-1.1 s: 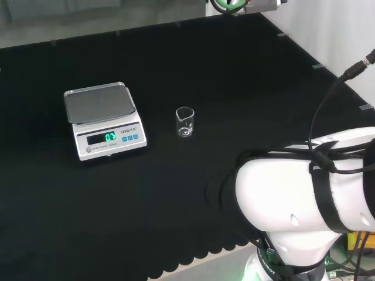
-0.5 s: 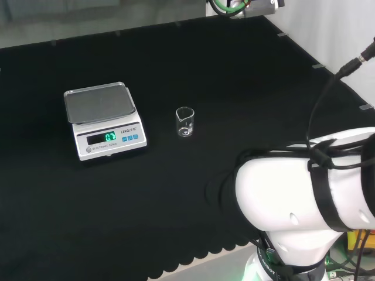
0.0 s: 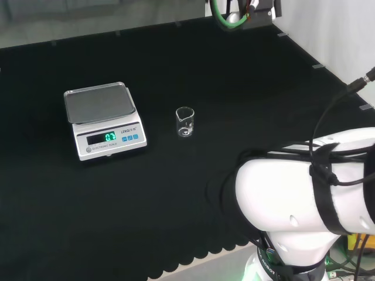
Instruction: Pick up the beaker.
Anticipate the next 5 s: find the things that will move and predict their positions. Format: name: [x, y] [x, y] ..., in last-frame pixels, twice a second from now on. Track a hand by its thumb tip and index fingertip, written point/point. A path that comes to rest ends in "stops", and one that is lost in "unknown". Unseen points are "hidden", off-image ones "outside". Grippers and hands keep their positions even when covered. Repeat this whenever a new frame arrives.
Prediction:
white and black robot hand: outside outside [164, 37]/[186, 10] [166, 61]/[185, 40] [167, 75]/[185, 55] [166, 93]/[184, 77] [164, 104]/[181, 89] [165, 112]/[179, 98] [167, 120]/[178, 108] [169, 126]/[178, 113] [172, 129]/[178, 115]

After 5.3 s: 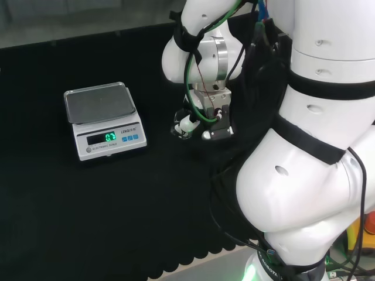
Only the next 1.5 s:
small clear glass beaker: [183, 124] [184, 108] [184, 88] [181, 54]
white and black robot hand: [174, 131]/[178, 117] [176, 115]/[178, 99] [177, 95]/[178, 78] [176, 63]/[175, 43]

